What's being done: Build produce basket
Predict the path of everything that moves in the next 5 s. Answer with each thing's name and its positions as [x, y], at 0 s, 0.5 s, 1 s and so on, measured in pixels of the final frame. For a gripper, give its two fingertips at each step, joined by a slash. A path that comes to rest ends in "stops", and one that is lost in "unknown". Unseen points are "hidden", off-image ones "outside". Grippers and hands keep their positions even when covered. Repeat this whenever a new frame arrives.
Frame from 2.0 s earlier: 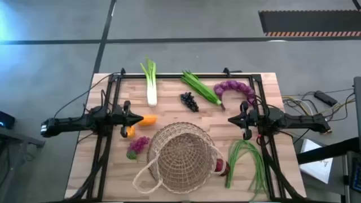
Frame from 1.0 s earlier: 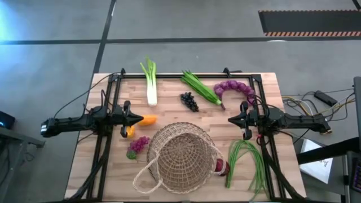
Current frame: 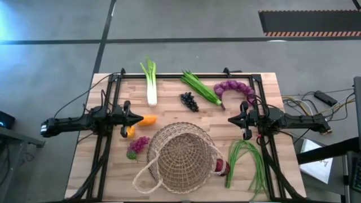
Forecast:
celery bunch: [151, 83] [151, 83] [151, 83] [151, 83] [151, 83] [151, 83] [150, 84] [150, 84] [149, 85] [155, 80] [168, 91]
robot's left gripper: [144, 119]/[144, 119] [144, 119]/[144, 119] [142, 112]/[142, 112] [134, 93]/[134, 93] [139, 78]/[139, 78] [144, 70]/[150, 73] [144, 76]/[155, 79] [145, 80]/[155, 82] [148, 83]/[153, 84] [152, 71]/[154, 72] [168, 94]/[169, 97]

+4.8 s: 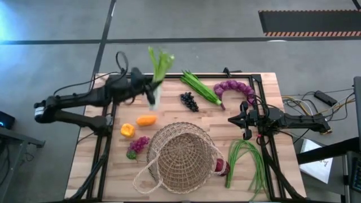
celery bunch: [158, 77] [182, 112] [200, 135] [201, 138] [199, 142] [201, 152] [198, 167] stops
robot's left gripper: [161, 79]/[163, 81] [181, 120]/[181, 124] [208, 135]/[208, 138] [202, 138]/[202, 141] [197, 134]/[200, 143] [194, 131]/[197, 142] [185, 130]/[187, 142] [146, 128]/[152, 136] [131, 133]/[134, 142] [123, 128]/[128, 141] [122, 124]/[124, 138]

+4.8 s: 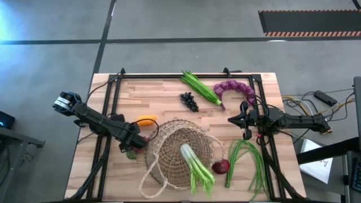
celery bunch: [197, 169] [197, 169] [197, 169] [197, 169] [197, 169] [197, 169] [196, 168] [203, 166] [206, 163] [194, 154] [182, 151]
yellow bell pepper: hidden hidden hidden hidden [150, 123] [188, 138] hidden hidden hidden [173, 150] hidden
wicker basket with rope handles: [179, 155] [179, 155] [179, 155] [179, 155] [179, 155] [179, 155] [179, 153] [180, 152] [181, 152] [174, 142] [162, 127]
robot's left gripper: [120, 126]/[124, 140] [125, 122]/[126, 137] [125, 123]/[127, 137] [124, 126]/[126, 136] [138, 116]/[144, 126] [187, 132]/[187, 145] [180, 148]/[178, 160] [175, 144]/[173, 156] [174, 144]/[172, 158] [177, 140]/[180, 156] [174, 127]/[179, 144]

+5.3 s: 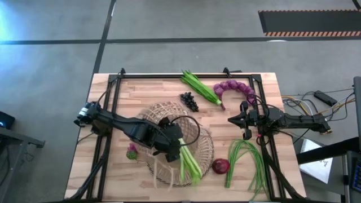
celery bunch: [188, 159] [193, 158] [192, 146] [190, 147] [189, 147] [188, 147] [188, 147] [190, 140] [193, 141] [198, 152] [199, 158]
yellow bell pepper: hidden [176, 148] [179, 145] [178, 145] [177, 145] [175, 145] [174, 145] hidden hidden [188, 153] [189, 154]
wicker basket with rope handles: [169, 136] [171, 136] [172, 132] [173, 131] [173, 131] [173, 130] [172, 130] [170, 128] [176, 135] [180, 142] [182, 143]
robot's left gripper: [175, 129]/[181, 145] [184, 132]/[189, 146] [187, 121]/[189, 133] [185, 127]/[186, 144] [176, 138]/[175, 155] [171, 132]/[169, 149] [161, 139]/[159, 150] [165, 149]/[165, 149] [175, 154]/[175, 154] [181, 159]/[180, 161] [181, 159]/[180, 168]

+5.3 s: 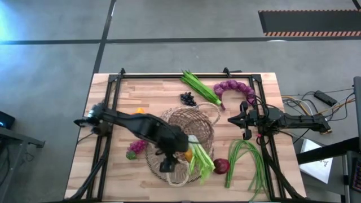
orange mango: [139, 117] [139, 117] [139, 117] [140, 117] [140, 117] [142, 116] [150, 93] [181, 102] [205, 133] [199, 123] [196, 125]
robot's left gripper: [180, 151]/[179, 162] [158, 130]/[161, 141] [136, 119]/[143, 125] [133, 114]/[142, 119] [133, 113]/[144, 118] [137, 113]/[144, 116] [149, 94]/[155, 98] [182, 100]/[184, 111] [207, 128]/[208, 140] [194, 119]/[198, 128] [194, 121]/[198, 131]

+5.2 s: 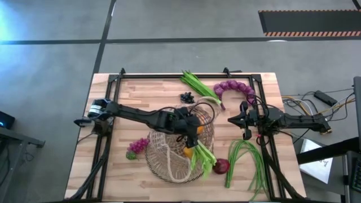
celery bunch: [201, 154] [201, 155] [197, 155] [177, 169] [177, 169] [177, 169] [172, 172] [173, 172] [182, 170] [191, 169] [197, 168]
yellow bell pepper: [190, 152] [190, 153] [190, 152] [177, 161] [176, 161] [176, 161] [174, 163] [174, 162] [181, 161] [188, 160] [192, 159]
orange mango: [195, 126] hidden [186, 123] [190, 134] [190, 134] [191, 135] [192, 141] [192, 140] [198, 138] [204, 136] [207, 135]
wicker basket with rope handles: [182, 140] [182, 142] [183, 142] [178, 147] [177, 147] [177, 147] [177, 151] [178, 150] [184, 148] [190, 147] [194, 145]
robot's left gripper: [194, 121]/[199, 133] [201, 122]/[204, 138] [162, 142]/[167, 157] [145, 143]/[155, 155] [156, 144]/[162, 161] [129, 159]/[138, 170] [133, 155]/[142, 167] [151, 136]/[157, 152] [124, 149]/[133, 160] [138, 145]/[147, 154] [152, 142]/[160, 152]

